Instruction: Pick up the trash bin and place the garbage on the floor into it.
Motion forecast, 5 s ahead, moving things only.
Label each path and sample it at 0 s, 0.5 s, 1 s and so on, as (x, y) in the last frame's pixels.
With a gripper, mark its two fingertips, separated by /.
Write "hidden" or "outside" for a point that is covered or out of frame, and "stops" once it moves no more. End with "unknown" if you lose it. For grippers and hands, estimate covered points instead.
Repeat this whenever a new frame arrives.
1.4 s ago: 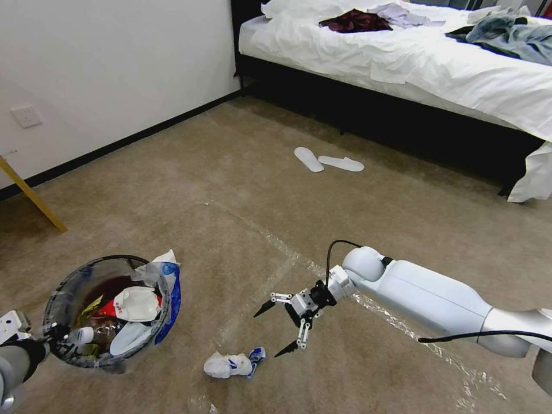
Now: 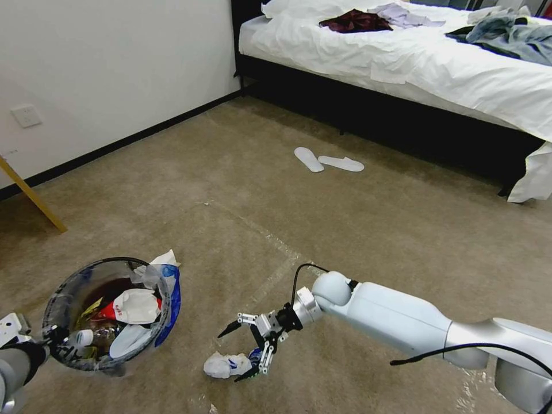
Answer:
black mesh trash bin with liner: (111, 315) (115, 316) (118, 316) (120, 318) (123, 318) (126, 318) stops
robot's left gripper: (67, 332)/(67, 332) (71, 334)/(71, 333) (74, 333)/(74, 333) (77, 334)/(77, 334) (79, 334)/(80, 334) (82, 334)/(82, 334) stops
robot's right gripper: (222, 335)/(239, 377) (219, 344)/(233, 387) (238, 339)/(249, 380) (255, 342)/(267, 382) (272, 329)/(280, 366) (277, 318)/(282, 351) (278, 312)/(282, 344) (269, 316)/(276, 349) (250, 332)/(259, 367) (237, 336)/(245, 371) (229, 343)/(238, 379)

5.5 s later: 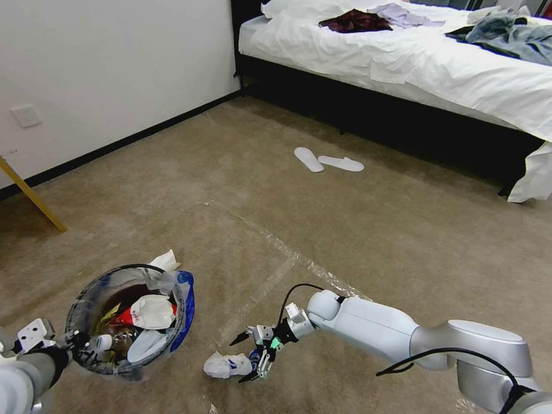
black mesh trash bin with liner: (129, 320) (130, 321) (133, 322) (136, 322) (140, 322) (144, 319) stops
robot's left gripper: (87, 337)/(87, 337) (89, 337)/(89, 337) (91, 338)/(91, 337) (94, 338)/(95, 338) (99, 336)/(99, 336) (103, 334)/(103, 334) stops
robot's right gripper: (233, 343)/(241, 379) (236, 336)/(243, 372) (243, 334)/(248, 368) (246, 331)/(250, 364) (248, 323)/(253, 354) (247, 321)/(252, 353) (238, 327)/(245, 359) (241, 326)/(247, 357) (242, 325)/(249, 356) (239, 322)/(246, 353) (228, 324)/(234, 355)

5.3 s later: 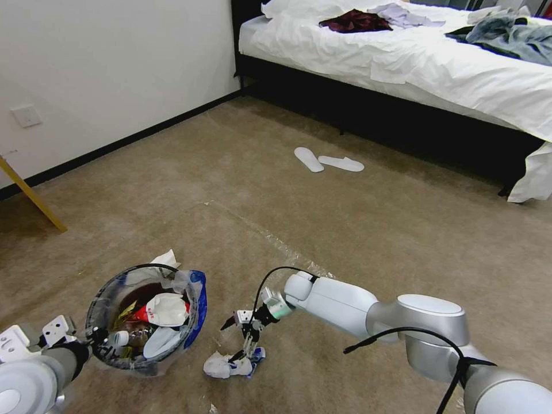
crumpled white and blue plastic bag: (233, 364) (233, 364) (233, 364) (233, 364) (233, 364) (233, 364) (233, 364) (233, 364) (233, 362) (233, 359) (232, 344)
robot's right gripper: (224, 327)/(231, 359) (225, 338)/(235, 370) (231, 335)/(239, 366) (232, 335)/(240, 367) (232, 342)/(241, 374) (231, 346)/(240, 378) (229, 348)/(237, 381) (229, 346)/(236, 378) (229, 352)/(232, 368) (233, 355)/(233, 355) (232, 352)/(232, 353)

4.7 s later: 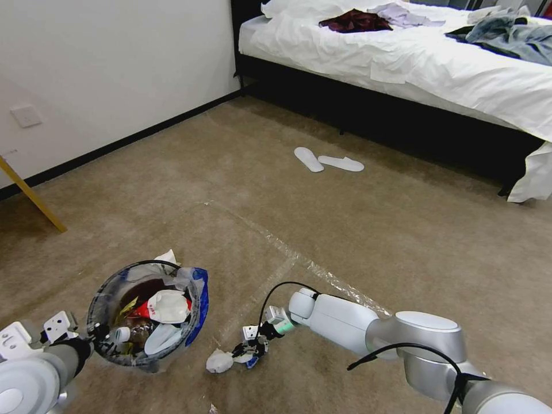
crumpled white and blue plastic bag: (233, 358) (232, 336) (242, 292) (288, 255) (280, 174) (241, 175) (197, 199) (154, 223) (131, 260) (138, 280) (140, 287)
robot's left gripper: (107, 328)/(107, 328) (106, 327)/(107, 327) (110, 324)/(110, 324) (107, 324)/(107, 324) (109, 322)/(110, 322) (108, 321)/(109, 321) (111, 323)/(111, 322) (113, 322)/(113, 322) (117, 325)/(117, 324) stops
robot's right gripper: (233, 354)/(233, 354) (231, 332)/(231, 332) (238, 292)/(238, 292) (290, 251)/(290, 251) (301, 183)/(301, 183) (252, 144)/(252, 144) (207, 168)/(207, 169) (167, 219)/(167, 219) (145, 253)/(145, 253) (148, 273)/(148, 273) (149, 282)/(149, 282)

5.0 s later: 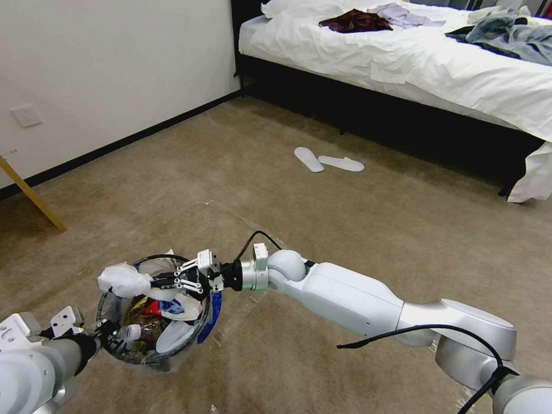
black mesh trash bin with liner: (158, 311) (158, 310) (158, 311) (159, 311) (160, 312) (163, 315) (163, 315) (163, 314) (150, 314) (125, 313) (111, 315)
crumpled white and blue plastic bag: (140, 287) (143, 294) (149, 294) (154, 294) (156, 298) (161, 324) (162, 325) (161, 325) (148, 326) (124, 325) (110, 327)
robot's left gripper: (118, 326)/(119, 326) (119, 326)/(119, 326) (120, 327)/(120, 327) (118, 328)/(118, 327) (121, 328)/(121, 328) (123, 329)/(123, 329) (124, 329)/(124, 329) (125, 330)/(125, 330) (111, 331)/(111, 331) (79, 331)/(80, 331) (60, 331)/(60, 331)
robot's right gripper: (149, 282)/(149, 282) (154, 280)/(153, 297) (159, 263)/(157, 305) (165, 240)/(163, 285) (168, 244)/(164, 286) (172, 262)/(179, 303) (174, 261)/(188, 299) (170, 210)/(174, 251) (243, 139)/(225, 168) (316, 159)/(288, 168) (349, 192)/(320, 196)

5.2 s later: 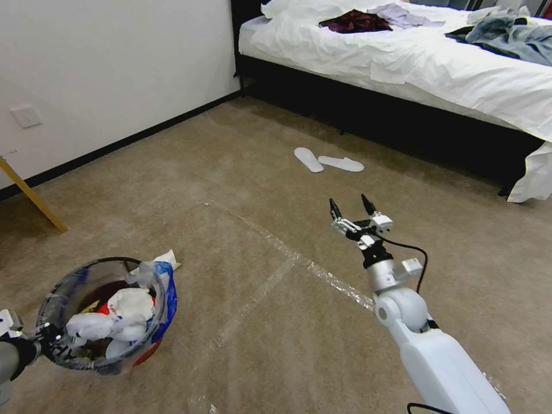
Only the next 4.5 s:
black mesh trash bin with liner: (107, 316) (113, 313) (115, 311) (115, 308) stops
crumpled white and blue plastic bag: (106, 328) (113, 326) (115, 324) (114, 321) stops
robot's left gripper: (61, 333)/(61, 333) (69, 333)/(70, 332) (72, 330)/(72, 329) (72, 327)/(72, 327) (72, 326)/(73, 326) stops
robot's right gripper: (363, 196)/(332, 200) (380, 212)/(346, 217) (375, 221)/(342, 227) (376, 222)/(342, 228) (375, 222)/(341, 229) (373, 223)/(339, 230) (372, 222)/(338, 230) (369, 220)/(335, 228) stops

